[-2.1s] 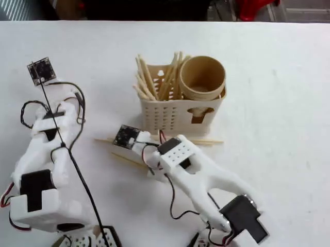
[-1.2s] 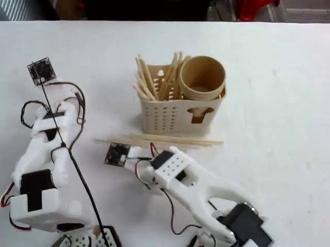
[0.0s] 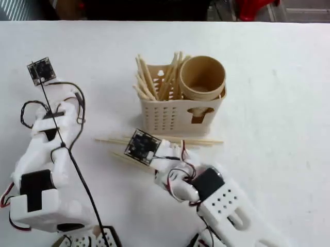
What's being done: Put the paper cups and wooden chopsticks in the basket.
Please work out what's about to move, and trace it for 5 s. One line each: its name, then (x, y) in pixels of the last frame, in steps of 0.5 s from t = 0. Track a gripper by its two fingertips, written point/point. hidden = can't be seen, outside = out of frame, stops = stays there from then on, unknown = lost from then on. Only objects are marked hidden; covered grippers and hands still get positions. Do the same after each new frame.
wooden chopstick: (153, 169) (152, 169) (153, 168) (155, 164) (153, 157) (152, 128) (149, 94) (122, 58) (155, 44) (153, 82) (159, 91)
right gripper: (166, 172)/(171, 162) (159, 175)/(164, 162) (157, 172)/(160, 163) (160, 166)/(162, 162) (162, 163)/(164, 159) (157, 134)/(161, 129) (150, 97)/(155, 91) (121, 60)/(126, 54) (153, 49)/(159, 48) (155, 62)/(173, 54) (166, 93)/(173, 88)

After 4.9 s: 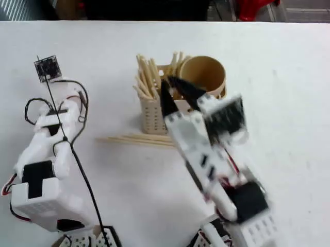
wooden chopstick: (178, 139) (178, 139) (178, 139) (178, 138) (177, 137) (177, 137) (177, 137) (177, 137) (177, 137) (178, 140) (181, 148)
wooden chopstick: (153, 142) (153, 142) (153, 142) (153, 142) (153, 142) (153, 142) (152, 143) (148, 156) stops
wooden chopstick: (168, 140) (168, 140) (168, 140) (167, 141) (167, 141) (167, 141) (166, 143) (163, 156) (162, 159) stops
wooden chopstick: (139, 143) (139, 143) (139, 143) (139, 143) (139, 143) (139, 144) (140, 144) (139, 155) (138, 158) stops
right gripper: (163, 80)/(170, 77) (178, 143)/(187, 130) (168, 157)/(176, 140) (168, 154)/(174, 138) (168, 152)/(172, 137) (168, 150)/(172, 138) (168, 152)/(172, 140) (170, 157)/(173, 147) (175, 149)/(179, 136) (175, 149)/(179, 136) (177, 153)/(181, 142)

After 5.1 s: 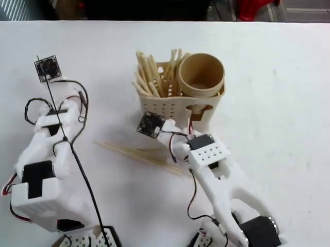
wooden chopstick: (181, 150) (181, 150) (173, 130) (159, 97) (146, 65) (142, 55) (142, 52) (145, 64) (153, 83) (155, 86) (155, 86)
right gripper: (177, 154)/(181, 143) (176, 153)/(178, 146) (168, 132)/(170, 127) (155, 98)/(159, 93) (141, 64)/(147, 59) (140, 54)/(147, 50) (143, 51)/(149, 47) (144, 49)/(148, 46) (144, 80)/(147, 78) (153, 129)/(157, 123) (159, 161)/(163, 152)

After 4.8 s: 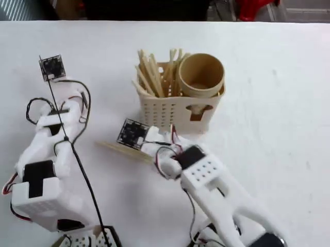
wooden chopstick: (147, 158) (147, 158) (147, 157) (148, 156) (147, 148) (148, 118) (136, 78) (145, 48) (160, 40) (157, 45) (159, 75)
wooden chopstick: (162, 159) (162, 159) (162, 157) (164, 157) (165, 156) (167, 155) (167, 154) (168, 155) (172, 156) stops
right gripper: (159, 159)/(163, 150) (158, 164)/(162, 154) (158, 163)/(160, 158) (159, 163)/(161, 159) (158, 156)/(161, 152) (156, 128)/(160, 123) (139, 85)/(144, 80) (144, 52)/(150, 49) (160, 50)/(166, 48) (161, 49)/(170, 46) (164, 60)/(168, 58)

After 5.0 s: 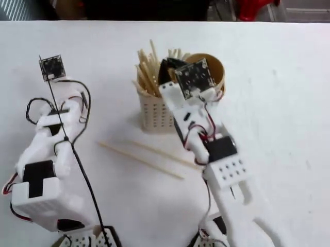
wooden chopstick: (173, 157) hidden hidden hidden hidden hidden (172, 155) (172, 155) hidden (155, 95) (147, 59)
right gripper: (164, 60)/(168, 58) (157, 115)/(161, 109) (153, 161)/(158, 150) (159, 159)/(163, 148) (160, 156)/(162, 151) (166, 154)/(168, 149) (170, 156)/(175, 146) (169, 156)/(172, 152) (166, 146)/(169, 142) (157, 101)/(163, 96) (146, 63)/(152, 59)

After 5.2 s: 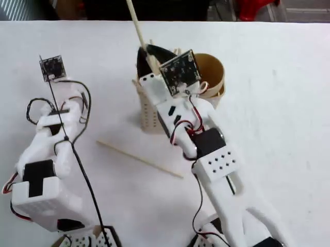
wooden chopstick: (143, 45) (146, 60) (156, 82) (157, 91) (156, 94) stops
wooden chopstick: (140, 160) (140, 160) (140, 160) (140, 160) (140, 160) (140, 160) (145, 160) (154, 160) (155, 160) stops
right gripper: (141, 47)/(147, 45) (143, 61)/(150, 58) (148, 68)/(156, 63) (152, 115)/(159, 107) (153, 156)/(158, 146) (151, 166)/(156, 154) (154, 167)/(159, 157) (161, 164)/(164, 159) (162, 161)/(167, 153) (154, 160)/(161, 150) (156, 160)/(160, 154)

